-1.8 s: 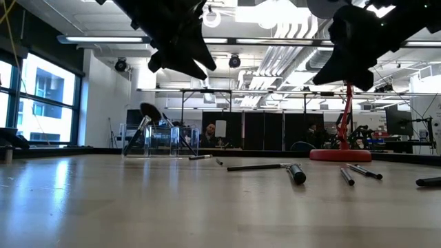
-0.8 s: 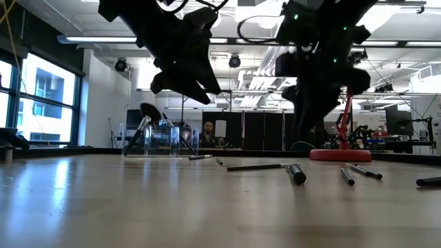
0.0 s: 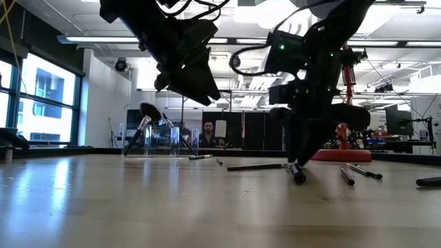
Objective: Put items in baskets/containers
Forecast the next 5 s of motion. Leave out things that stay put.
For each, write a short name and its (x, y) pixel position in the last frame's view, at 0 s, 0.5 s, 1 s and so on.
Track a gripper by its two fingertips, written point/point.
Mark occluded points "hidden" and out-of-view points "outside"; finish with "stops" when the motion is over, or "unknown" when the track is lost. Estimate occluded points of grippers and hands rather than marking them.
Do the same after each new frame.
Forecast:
long thin makeup brush: (263, 167) (260, 165) (257, 163) (254, 163) (251, 163) (250, 162) (248, 160) (242, 135) (243, 78) (253, 32) (253, 32)
robot's left gripper: (211, 102)/(220, 97) (211, 102)/(220, 97) (208, 141)/(216, 139) (231, 152)/(239, 151) (235, 167)/(244, 170) (233, 173)/(234, 173) (232, 175)/(232, 175) (226, 147)/(227, 147) (247, 71)/(247, 70) (255, 38)/(256, 37) (255, 37)/(256, 36)
robot's right gripper: (301, 168)/(292, 165) (299, 170)/(298, 170) (297, 170)/(297, 170) (291, 169)/(291, 169) (291, 168)/(291, 168) (289, 168)/(289, 168) (282, 133)/(282, 133) (313, 98)/(311, 100) (306, 60)/(306, 64) (285, 21)/(284, 32) (257, 19)/(256, 32)

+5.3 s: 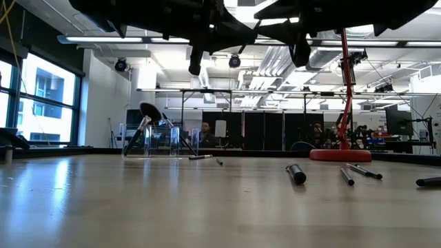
long thin makeup brush: (253, 32) (256, 28) (257, 24) (257, 25) (253, 33) (246, 48) (239, 64) (196, 77) (170, 101) (162, 121) (151, 129)
robot's left gripper: (256, 36)/(256, 35) (257, 31)/(258, 30) (260, 26)/(260, 25) (260, 24)/(261, 24) (258, 32)/(261, 20) (241, 55)/(249, 37) (172, 74)/(178, 62) (135, 75)/(138, 63) (129, 83)/(133, 73) stops
robot's right gripper: (251, 17)/(252, 29) (250, 19)/(250, 22) (250, 10)/(250, 18) (250, 10)/(250, 12) (250, 12)/(250, 13) (250, 16)/(250, 18) (239, 52)/(240, 53) (184, 65)/(185, 65) (162, 88)/(162, 89) (162, 100)/(165, 101) (178, 80)/(179, 80)

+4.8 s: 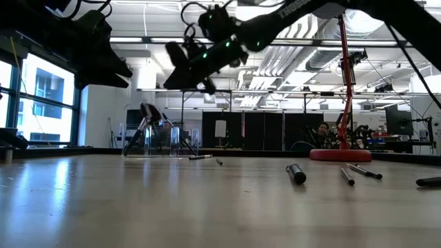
thick black makeup brush: (296, 173) (296, 173) (296, 173) (296, 173) (296, 173) (296, 173) (296, 173) (291, 173) (274, 172) (262, 150) (255, 114)
robot's left gripper: (128, 84)/(132, 74) (132, 80)/(135, 70) (148, 77)/(150, 67) (181, 78)/(186, 71) (218, 83)/(234, 74) (259, 107)/(281, 95) (279, 130)/(304, 119) (284, 153)/(309, 146) (274, 181)/(296, 179) (279, 165)/(281, 165) (281, 96)/(282, 95)
robot's right gripper: (165, 85)/(167, 86) (192, 65)/(192, 65) (206, 68)/(206, 68) (287, 70)/(287, 70) (347, 96)/(347, 96) (352, 100)/(352, 100) (354, 99)/(354, 99) stops

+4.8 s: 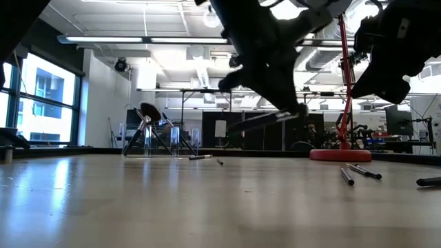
thick black makeup brush: (267, 120) (238, 106) (208, 92) (186, 98) (190, 108) (189, 124) (187, 135) stops
robot's left gripper: (291, 112)/(292, 111) (260, 89)/(261, 88) (215, 77)/(216, 76) (186, 79)/(187, 78) (192, 93)/(192, 93) (193, 107)/(193, 106) (192, 108)/(194, 106) (191, 80)/(193, 77) (194, 62)/(197, 60) (198, 70)/(203, 68) (203, 105)/(206, 103)
robot's right gripper: (353, 96)/(353, 96) (351, 96)/(351, 96) (335, 90)/(335, 90) (324, 81)/(324, 81) (320, 82)/(320, 82) (319, 82)/(319, 82) (320, 82)/(320, 82) (320, 82)/(320, 82) (320, 82)/(320, 82) (319, 83)/(319, 83) (324, 92)/(324, 92)

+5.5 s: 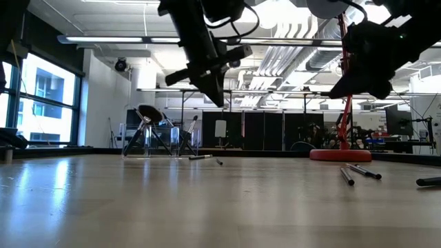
robot's left gripper: (221, 106)/(222, 105) (219, 105)/(219, 105) (218, 107)/(219, 107) (210, 130)/(211, 130) (199, 147)/(200, 147) (196, 148)/(201, 149) (180, 158)/(190, 159) (183, 158)/(193, 159) (184, 159)/(193, 160) (192, 161)/(200, 162) (199, 164)/(200, 164)

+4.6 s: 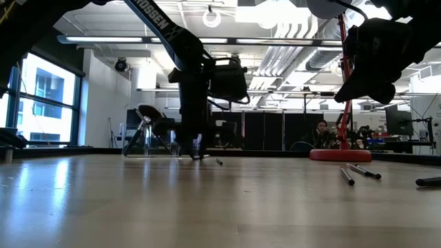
black brush with silver ferrule: (201, 157) (206, 158) (231, 161) (234, 163) (254, 164) (259, 164) (264, 164) (269, 165) stops
small slim makeup brush: (219, 162) (219, 162) (234, 163) (306, 167) (345, 169) stops
robot's left gripper: (193, 161)/(200, 162) (200, 164)/(201, 164) (220, 165)/(221, 165) (221, 155)/(221, 155) (222, 143)/(222, 143) (251, 120)/(252, 120) (248, 118)/(256, 114) (247, 120)/(255, 115) (242, 122)/(251, 117) (204, 134)/(210, 132) (190, 135)/(195, 131)
robot's right gripper: (337, 101)/(337, 101) (336, 101)/(336, 101) (333, 101)/(334, 101) (336, 104)/(336, 104) (338, 107)/(338, 107) (337, 108)/(337, 108) (331, 119)/(331, 119) (328, 136)/(327, 136) (303, 146)/(297, 144) (302, 154)/(295, 152) (291, 156)/(284, 154)

